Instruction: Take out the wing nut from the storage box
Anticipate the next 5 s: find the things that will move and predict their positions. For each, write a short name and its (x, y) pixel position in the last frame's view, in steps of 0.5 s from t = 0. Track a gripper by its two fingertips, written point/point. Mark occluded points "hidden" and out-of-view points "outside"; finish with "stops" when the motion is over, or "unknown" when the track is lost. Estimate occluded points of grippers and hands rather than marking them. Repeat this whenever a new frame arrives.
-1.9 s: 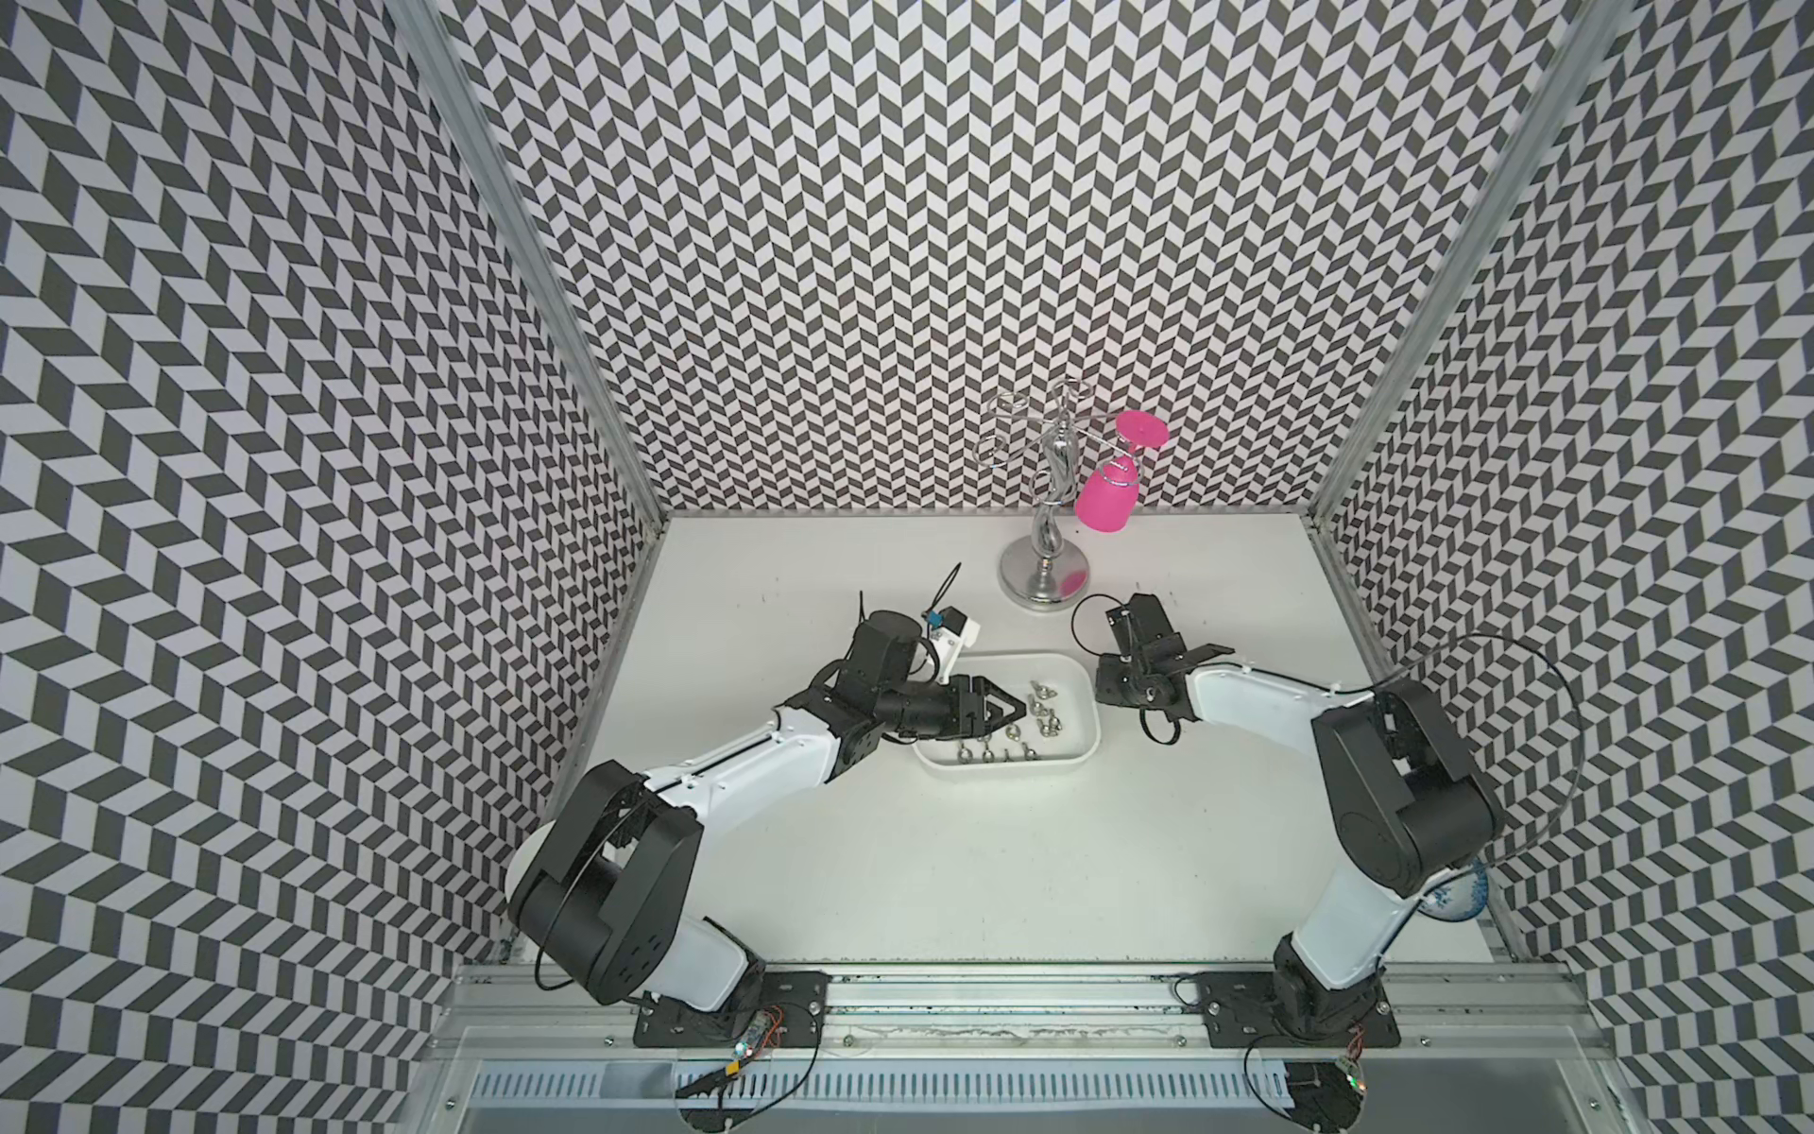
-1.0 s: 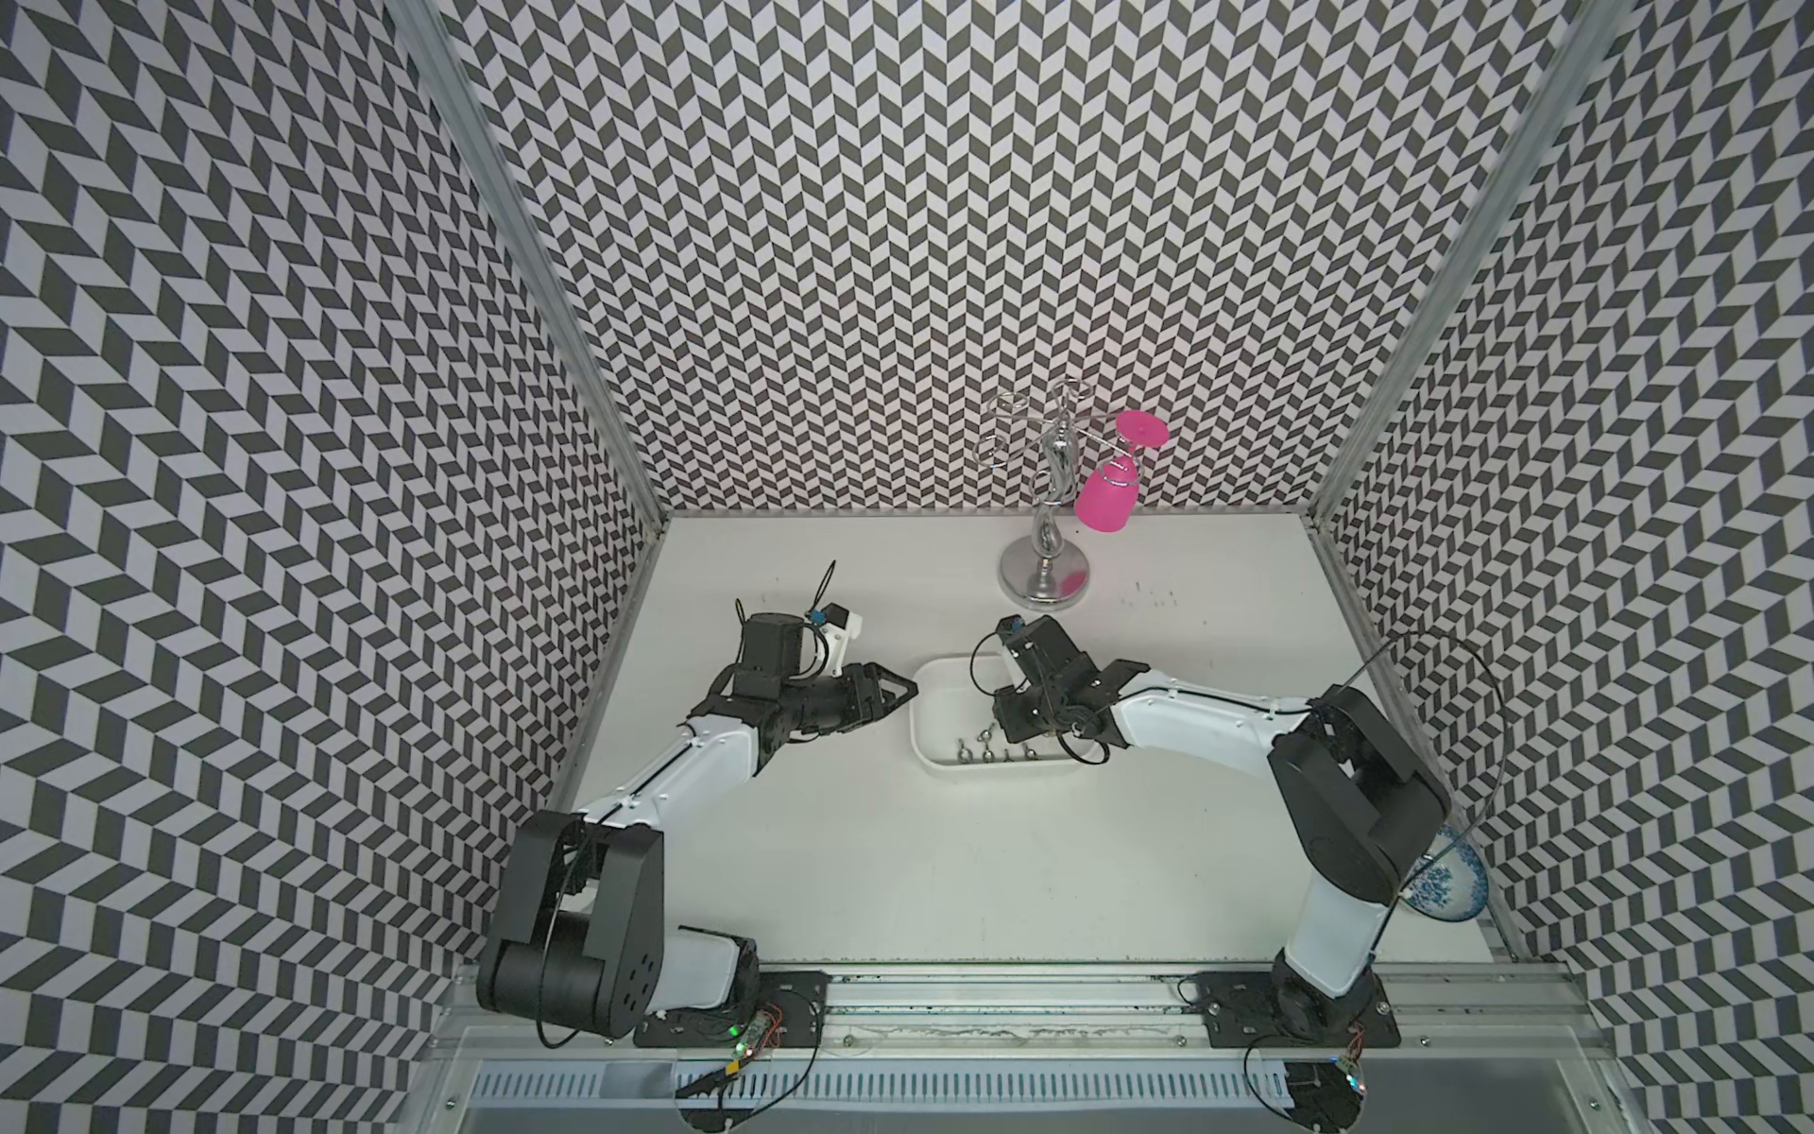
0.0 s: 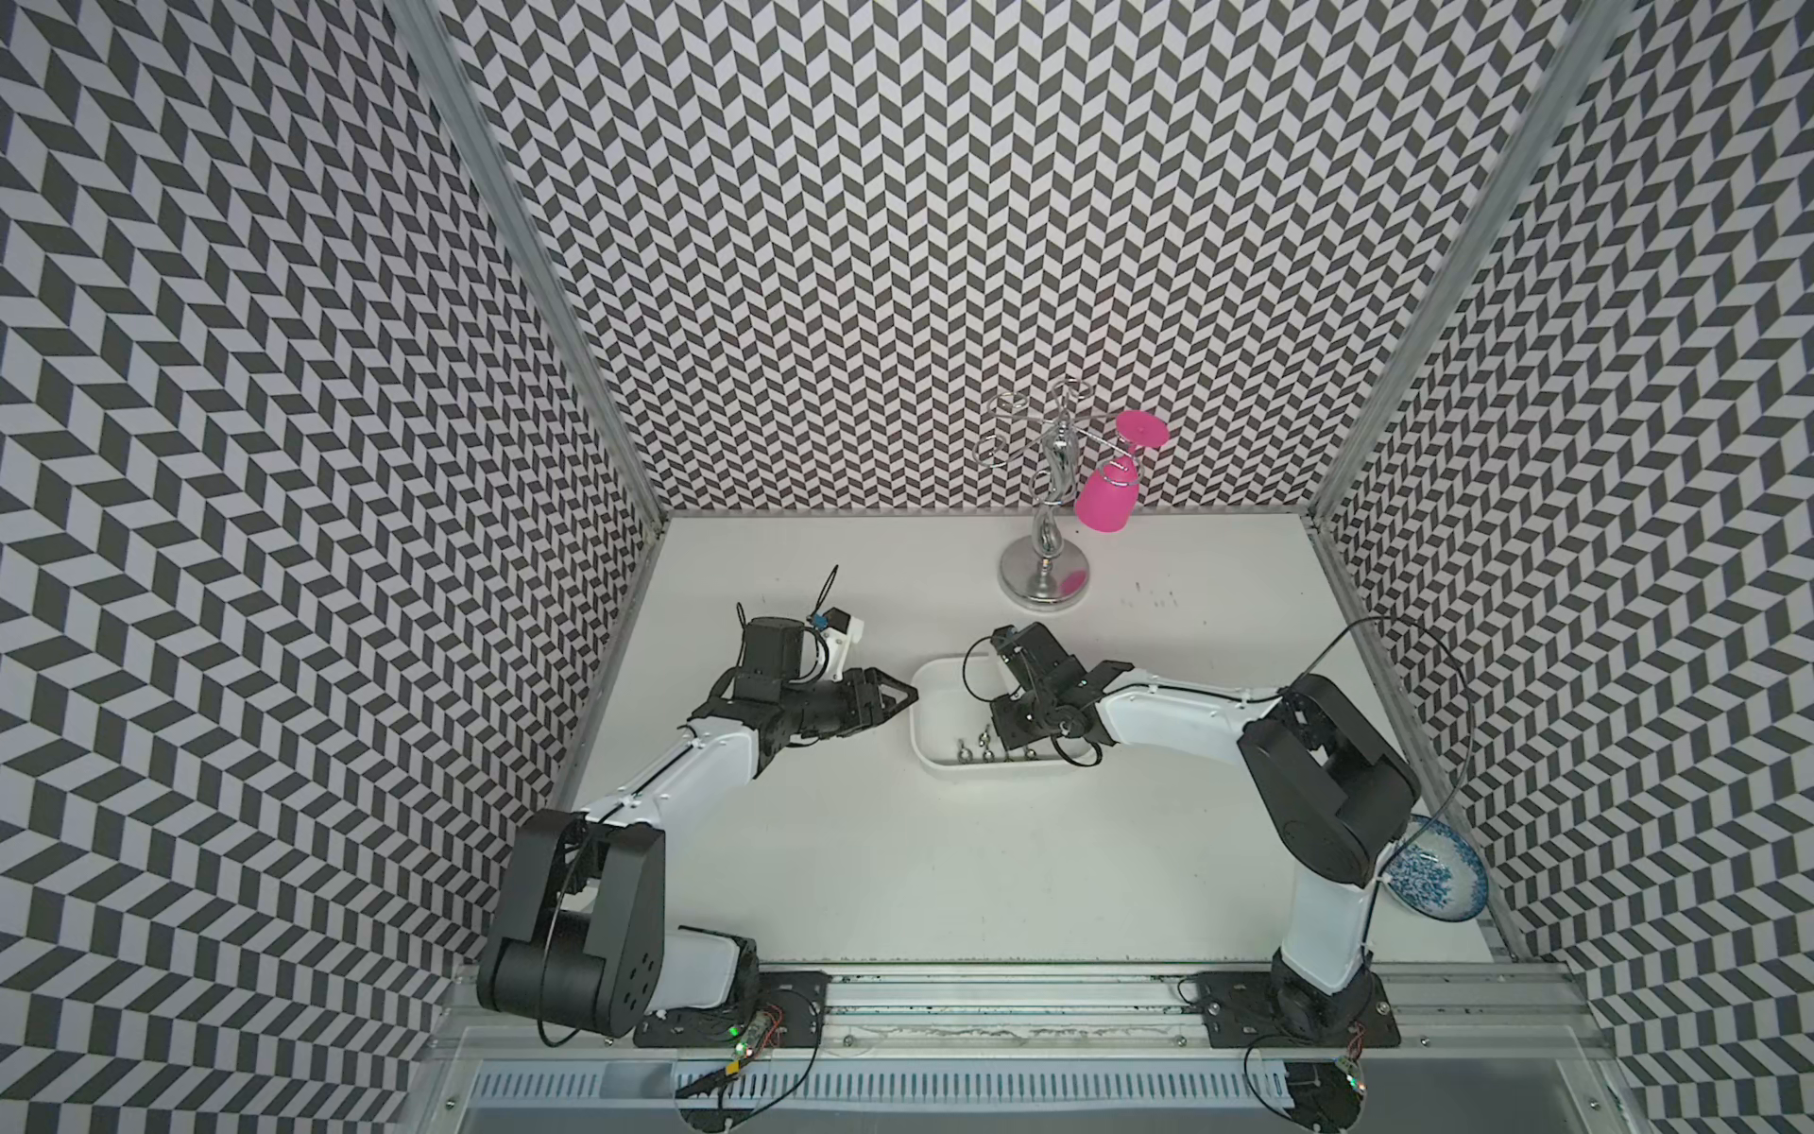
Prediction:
metal wing nut: (1015, 731) (1012, 729) (1001, 717) hidden hidden hidden hidden hidden (1128, 734) hidden hidden
robot's left gripper: (896, 703)/(917, 695) (896, 703)/(917, 695) (896, 703)/(916, 695) (952, 713)/(973, 708) (1008, 734)/(1030, 731) (1008, 730)/(1030, 728) (1007, 731)/(1030, 729) (1009, 731)/(1032, 728) (992, 718)/(1014, 715) (940, 701)/(960, 695) (927, 708)/(947, 701)
robot's right gripper: (996, 722)/(1013, 716) (1000, 715)/(1003, 714) (993, 693)/(996, 692) (1069, 651)/(1073, 650) (1136, 718)/(1140, 719) (1131, 720)/(1134, 721) (1126, 723)/(1130, 724) (1123, 723)/(1133, 724) (1112, 703)/(1132, 705) (1037, 681)/(1060, 676) (1012, 696)/(1034, 689)

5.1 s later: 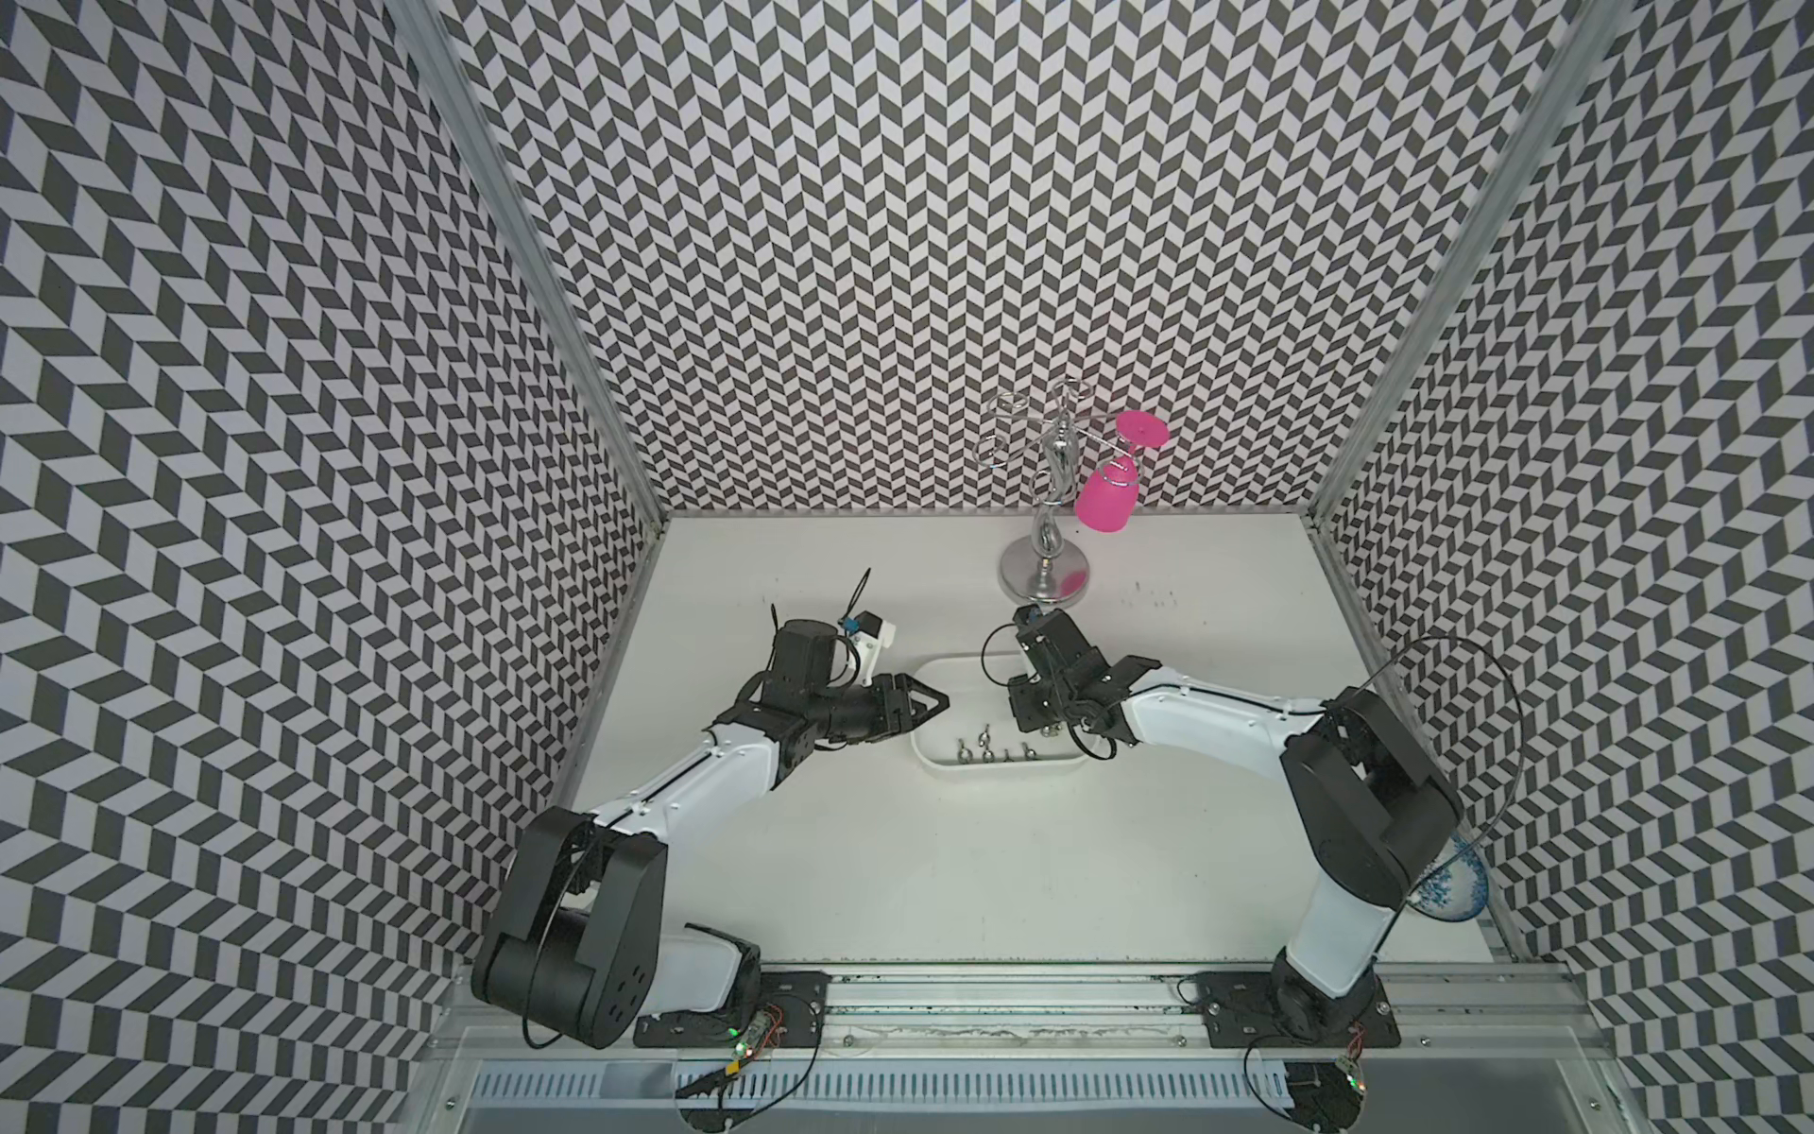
robot's left gripper: (926, 709)/(947, 702) (923, 713)/(943, 706) (922, 713)/(943, 705) (922, 712)/(942, 705) (921, 712)/(942, 705) (921, 712)/(942, 705) (927, 714)/(948, 706) (1013, 745)/(1036, 745) (1077, 790)/(1102, 792) (1092, 776)/(1117, 778) (1086, 775)/(1112, 778)
robot's right gripper: (1012, 698)/(1035, 691) (1014, 708)/(1036, 701) (1011, 706)/(1033, 699) (1014, 705)/(1031, 699) (1019, 701)/(1024, 699) (1018, 699)/(1022, 697) (1021, 671)/(1024, 670) (1153, 691)/(1157, 692) (1165, 719)/(1169, 720) stops

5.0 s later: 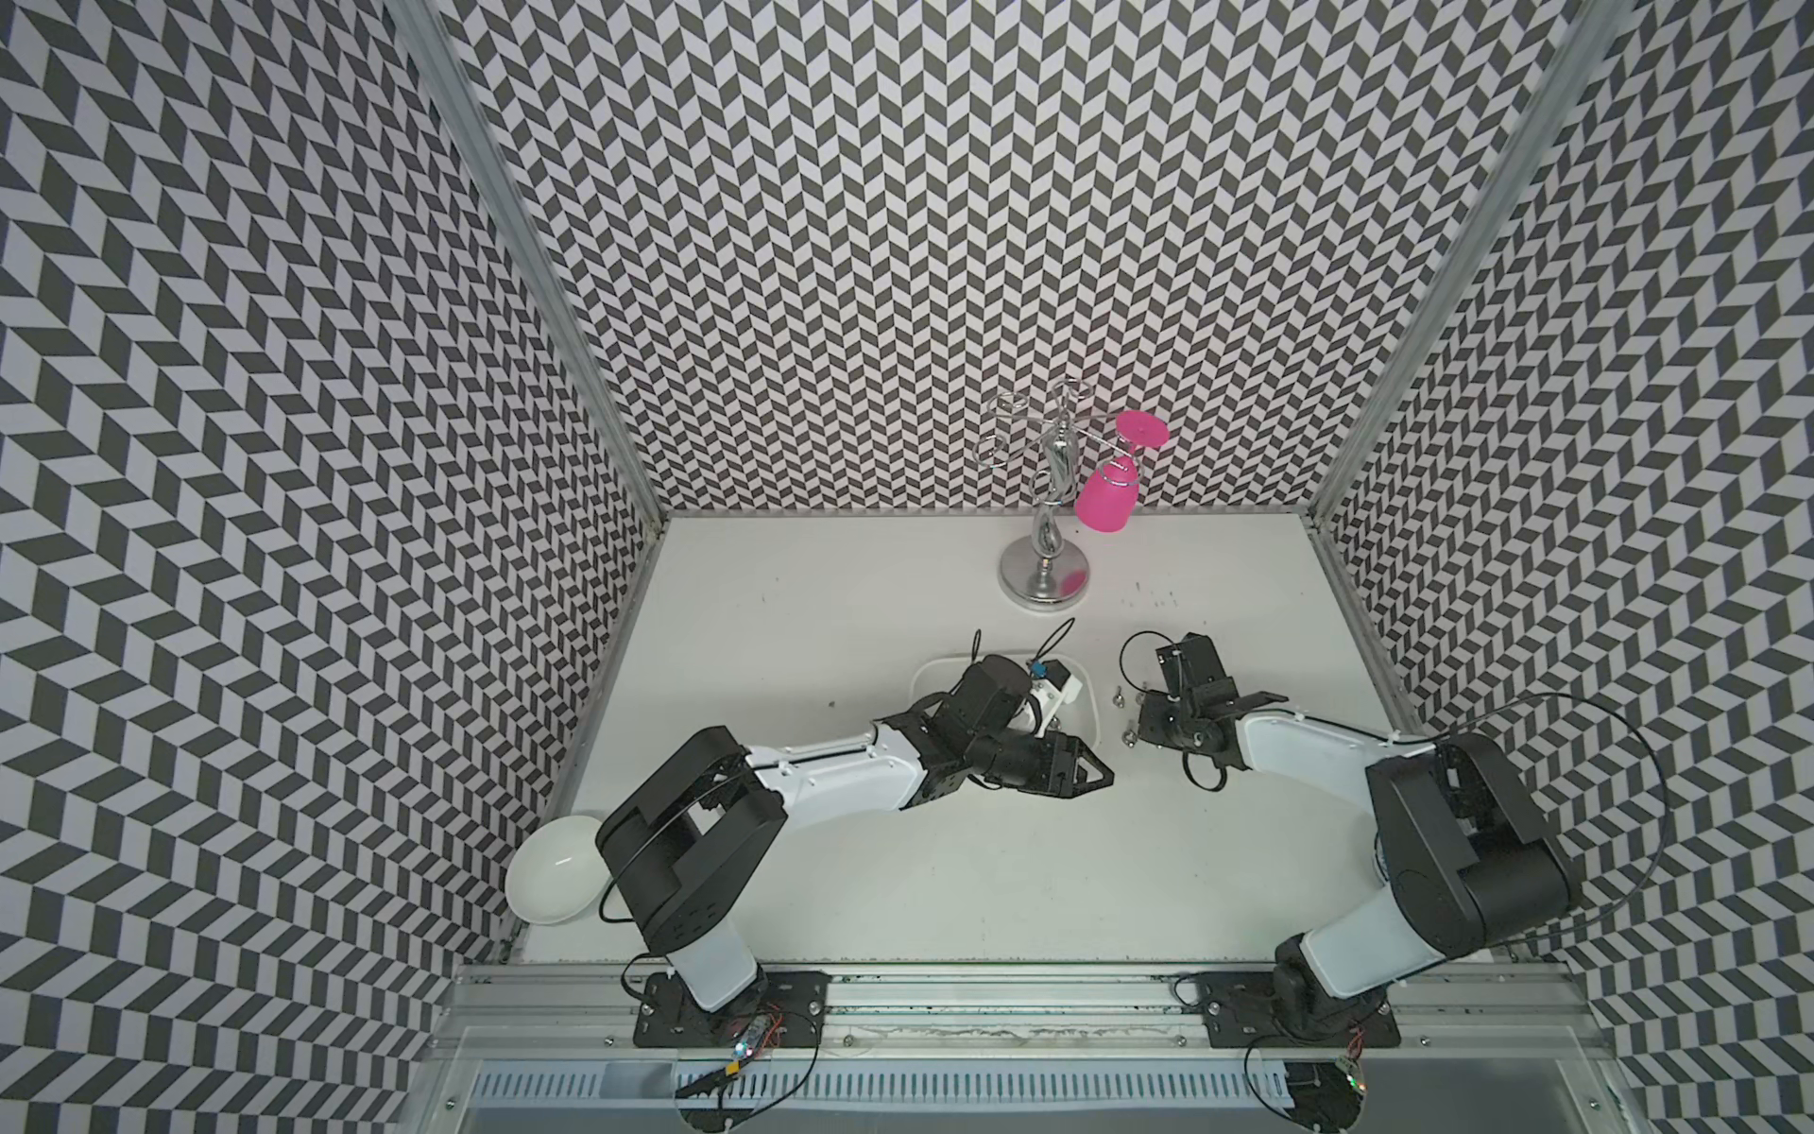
robot's left gripper: (1086, 775)/(1112, 778) (1000, 689)/(1024, 687) (932, 700)/(955, 693) stops
robot's right gripper: (1153, 720)/(1168, 723) (1125, 695)/(1144, 698) (1014, 667)/(1038, 661) (1018, 678)/(1045, 671) (1022, 688)/(1049, 681) (1027, 683)/(1044, 679) stops

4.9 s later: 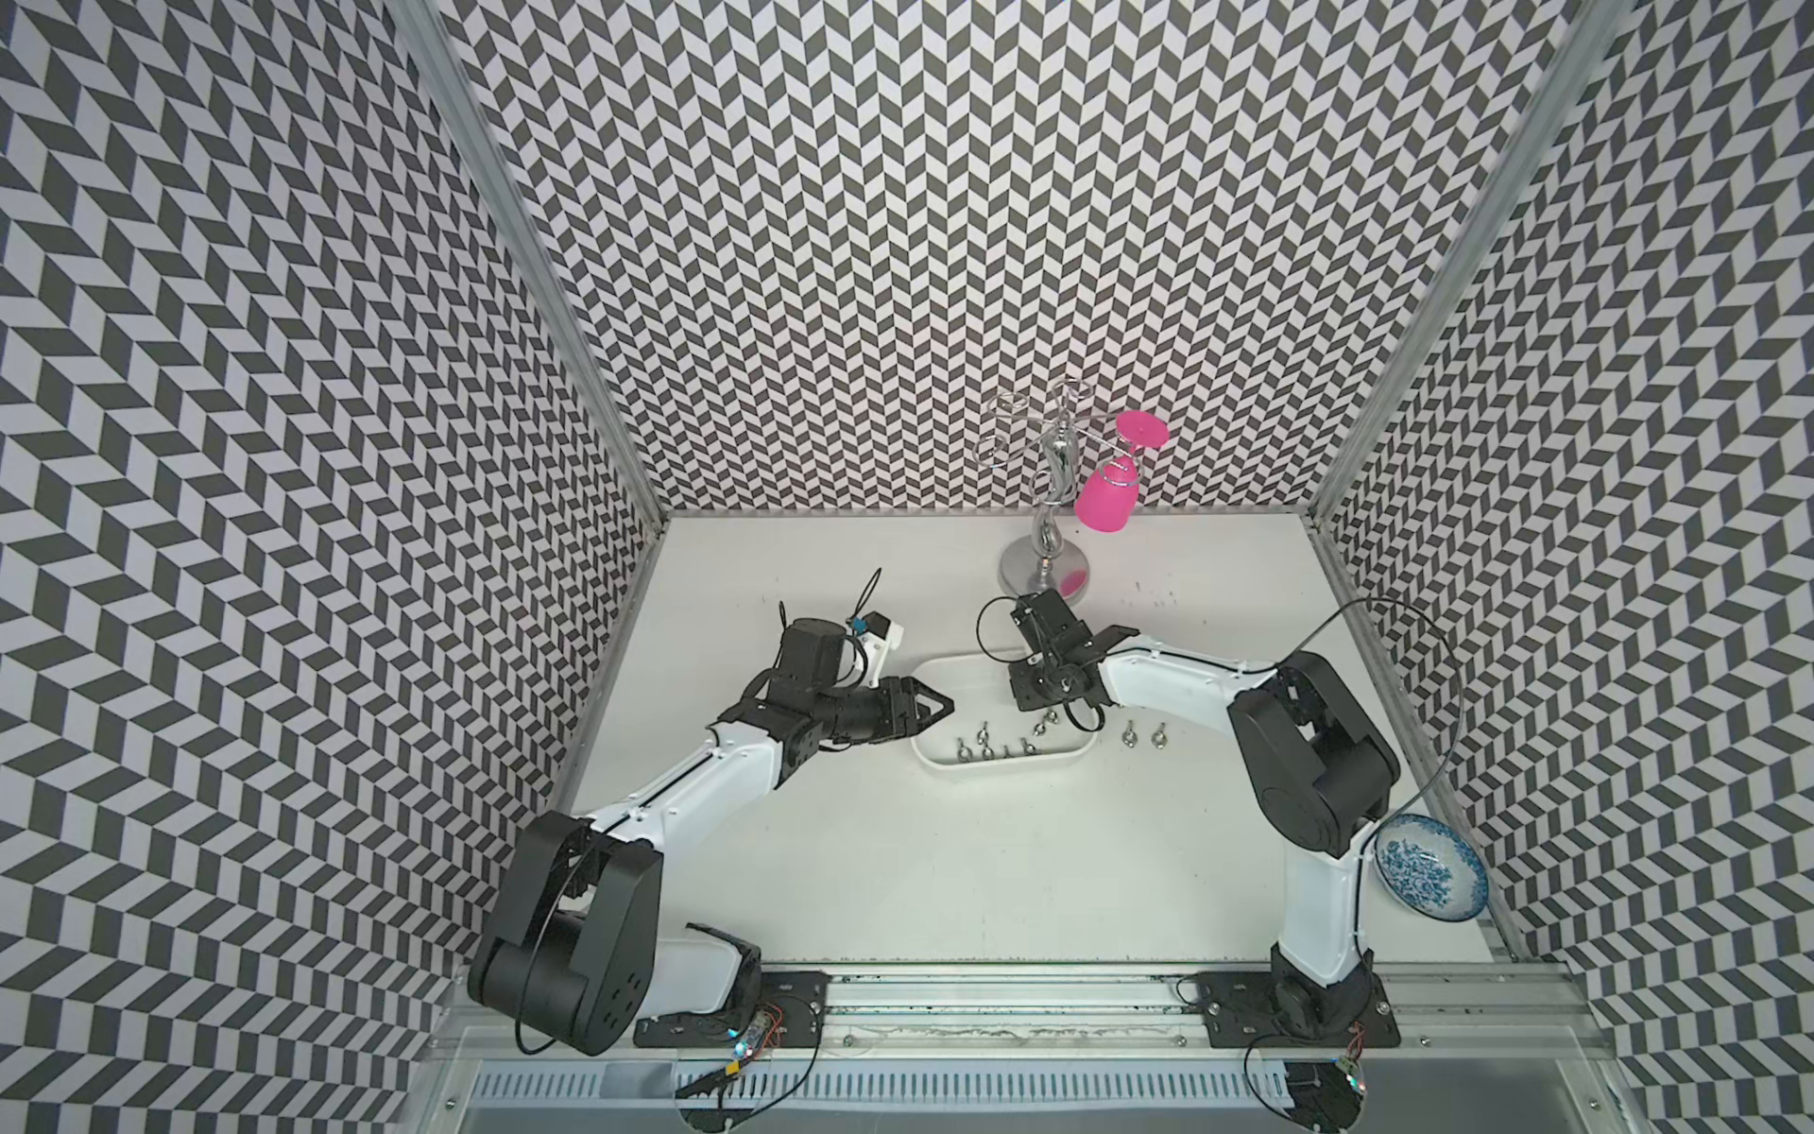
robot's left gripper: (929, 712)/(951, 706) (929, 713)/(951, 707) (938, 714)/(960, 708) (1066, 760)/(1091, 764) (1072, 764)/(1097, 767) (1072, 763)/(1097, 767) (1069, 764)/(1094, 768) (971, 692)/(995, 690) (924, 712)/(946, 706) stops
robot's right gripper: (1024, 686)/(1036, 683) (1028, 685)/(1031, 685) (1045, 653)/(1049, 653) (1199, 713)/(1203, 715) (1191, 730)/(1195, 732) (1186, 730)/(1193, 732) (1180, 731)/(1193, 735) (1102, 679)/(1123, 680) (1035, 706)/(1058, 703) stops

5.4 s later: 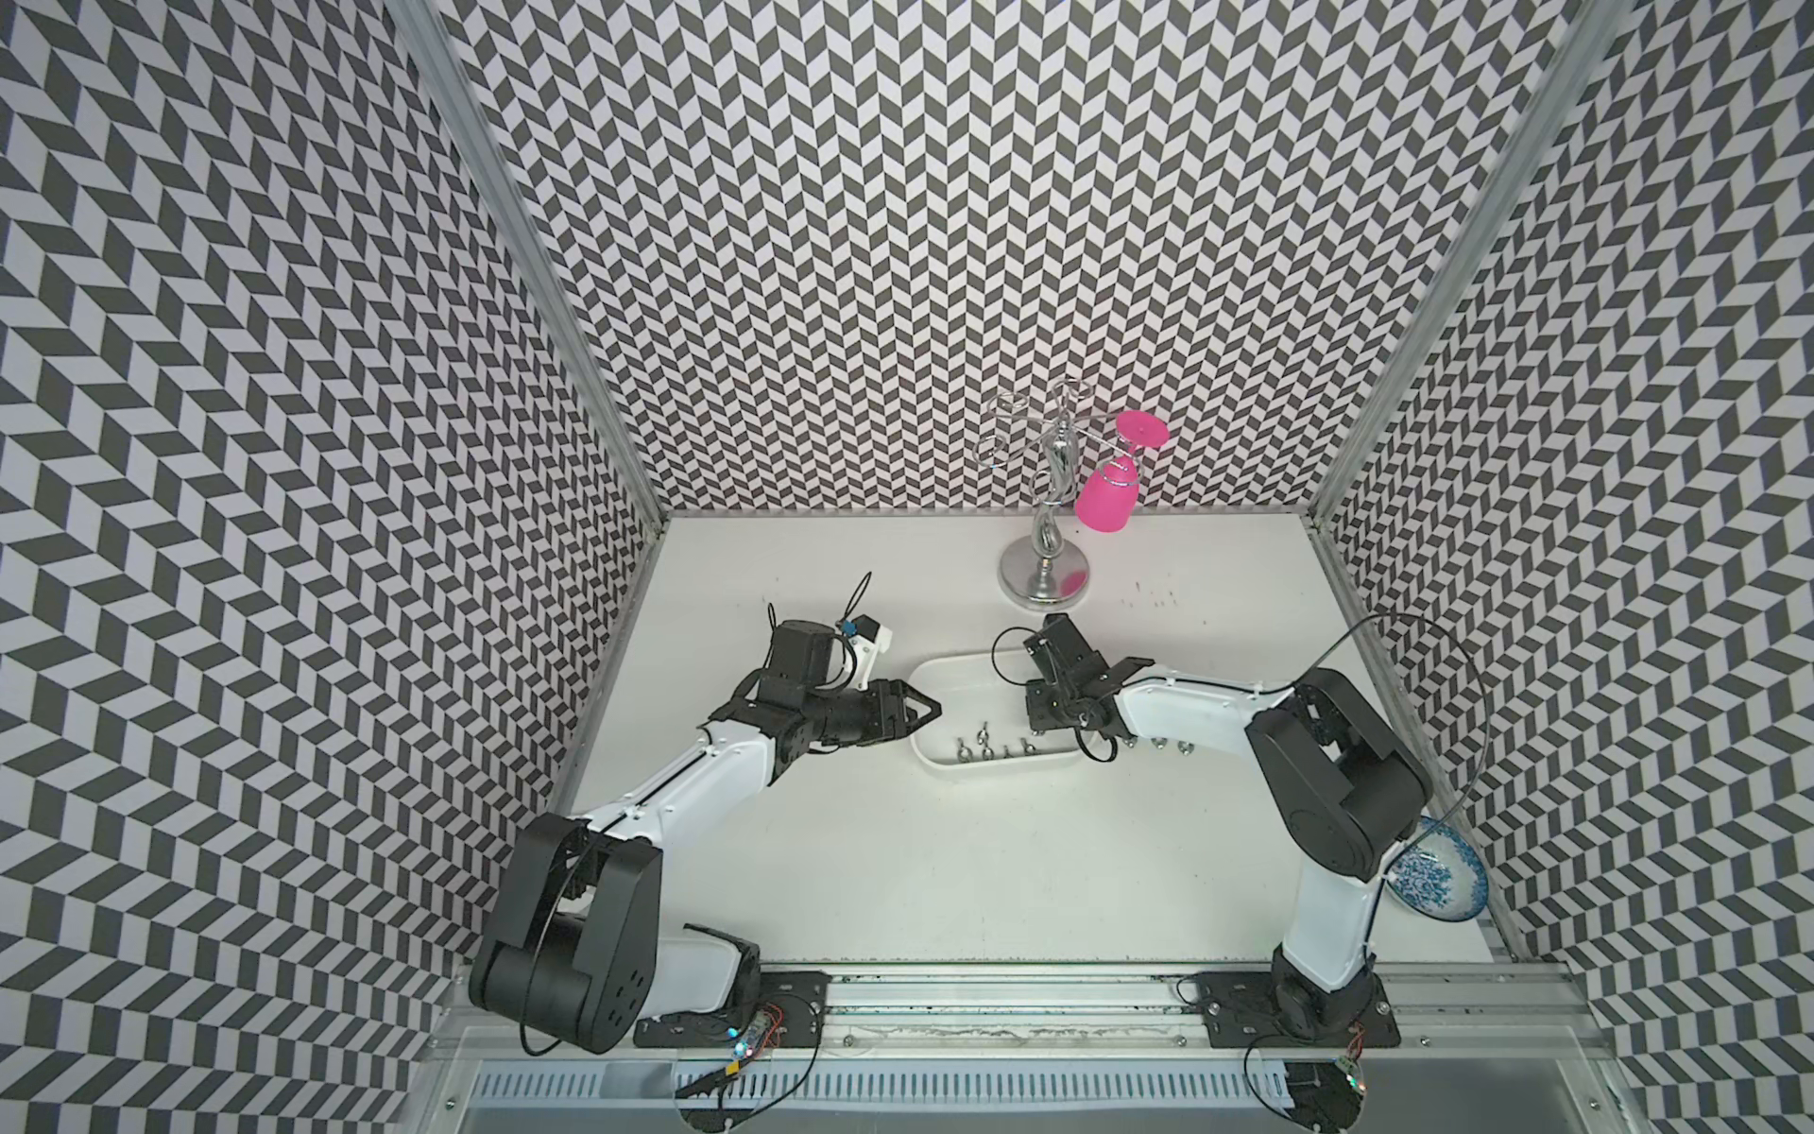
robot's left gripper: (916, 715)/(939, 709) (917, 715)/(939, 709) (949, 720)/(972, 716) (1078, 761)/(1103, 765) (1091, 776)/(1117, 781) (1087, 774)/(1113, 780) (1078, 767)/(1104, 773) (966, 670)/(990, 667) (927, 615)/(947, 608) (938, 654)/(956, 646) (932, 719)/(951, 712)
robot's right gripper: (1049, 701)/(1051, 701) (1048, 684)/(1051, 683) (1074, 661)/(1077, 661) (1221, 719)/(1225, 720) (1218, 736)/(1221, 738) (1215, 739)/(1219, 741) (1212, 735)/(1224, 741) (1167, 706)/(1169, 706) (1096, 773)/(1097, 773) (1078, 768)/(1079, 768) (1078, 756)/(1080, 756)

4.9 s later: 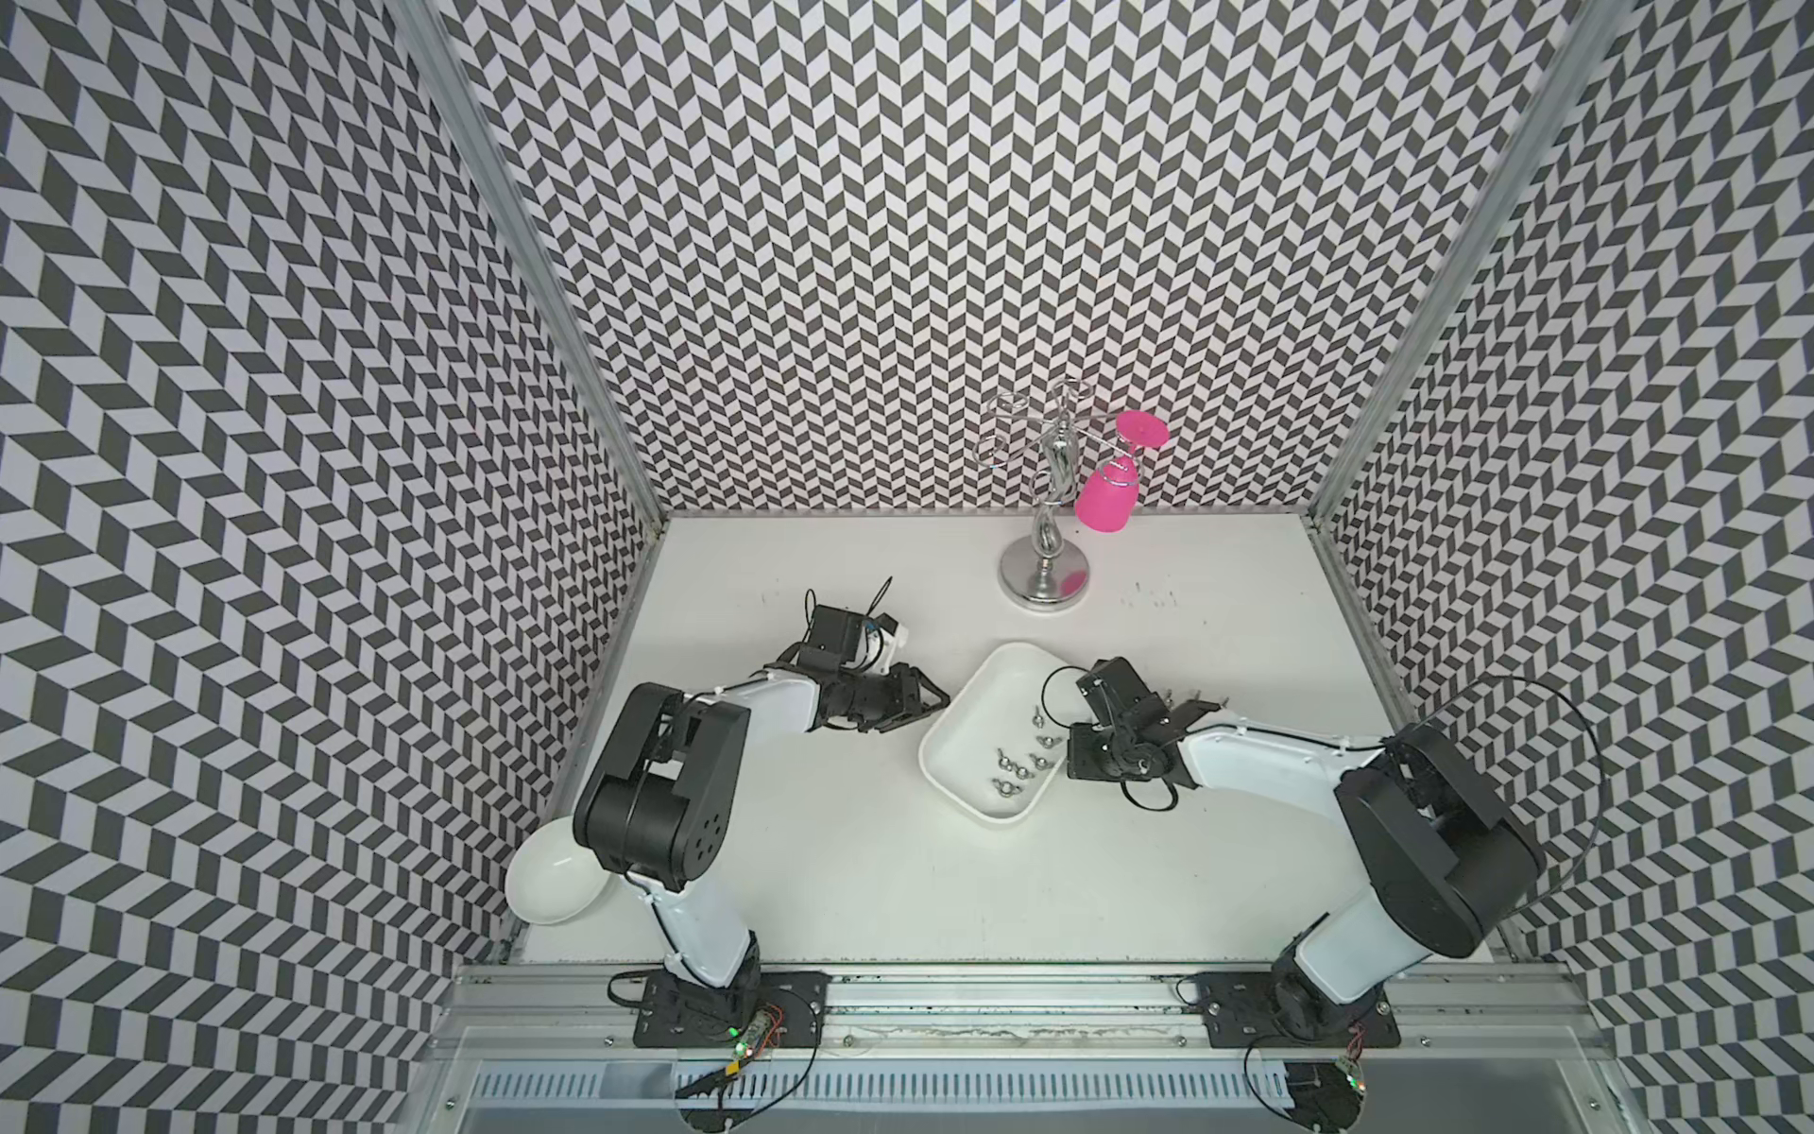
metal wing nut: (1040, 717) (1032, 717) hidden hidden hidden hidden hidden hidden hidden hidden (1239, 757)
robot's left gripper: (932, 710)/(950, 702) (913, 728)/(934, 720) (878, 726)/(902, 717) (877, 729)/(901, 721) (879, 730)/(902, 722) (882, 733)/(904, 724) (975, 712)/(999, 712) (1036, 757)/(1062, 761) stops
robot's right gripper: (1079, 758)/(1081, 758) (1088, 750)/(1091, 750) (1018, 690)/(1040, 685) (1014, 711)/(1034, 705) (1017, 715)/(1028, 712) (1021, 701)/(1024, 700) (1140, 665)/(1143, 665) (1234, 722)/(1237, 723) (1238, 748)/(1241, 750) (1235, 743)/(1244, 749) (1236, 727)/(1250, 736)

